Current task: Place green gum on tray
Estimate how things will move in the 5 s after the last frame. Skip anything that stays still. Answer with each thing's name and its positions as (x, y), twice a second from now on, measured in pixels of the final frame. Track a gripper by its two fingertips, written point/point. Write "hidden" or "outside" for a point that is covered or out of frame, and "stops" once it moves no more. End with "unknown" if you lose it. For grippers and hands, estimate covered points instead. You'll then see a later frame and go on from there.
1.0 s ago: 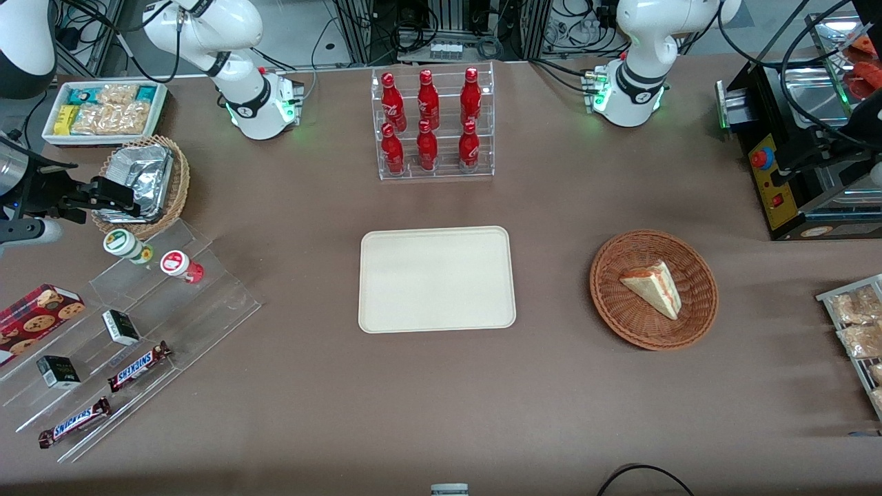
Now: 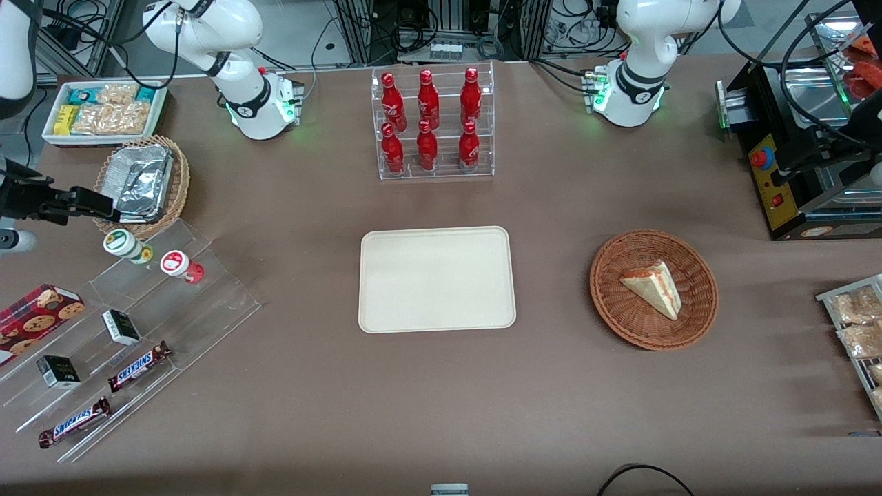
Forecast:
green and white gum bottle: (128, 247) (128, 247) (128, 247) (128, 247) (128, 247) (128, 247) (120, 245) (111, 243) (105, 240) (180, 233) (279, 234)
gripper: (69, 221)/(117, 219) (71, 251)/(118, 238) (78, 255)/(122, 237) (94, 254)/(135, 235) (99, 253)/(139, 234) (99, 253)/(139, 234) (111, 252)/(135, 240) (102, 248)/(127, 236) (85, 246)/(113, 229) (161, 236)/(189, 221) (258, 232)/(287, 222)

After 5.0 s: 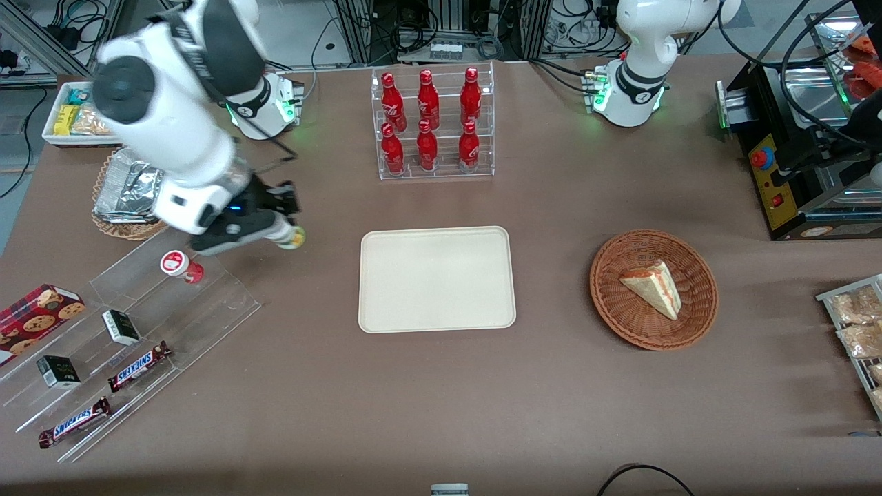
green and white gum bottle: (285, 234) hidden hidden hidden hidden hidden hidden (438, 258) stops
gripper: (263, 232)/(293, 222) (364, 244)/(392, 240) (407, 259)/(433, 258) (425, 261)/(448, 260) (426, 261)/(449, 260) (428, 259)/(450, 258) (412, 262)/(449, 262) (353, 246)/(395, 244) (248, 218)/(292, 214) (148, 211)/(195, 206) (104, 213)/(151, 210)

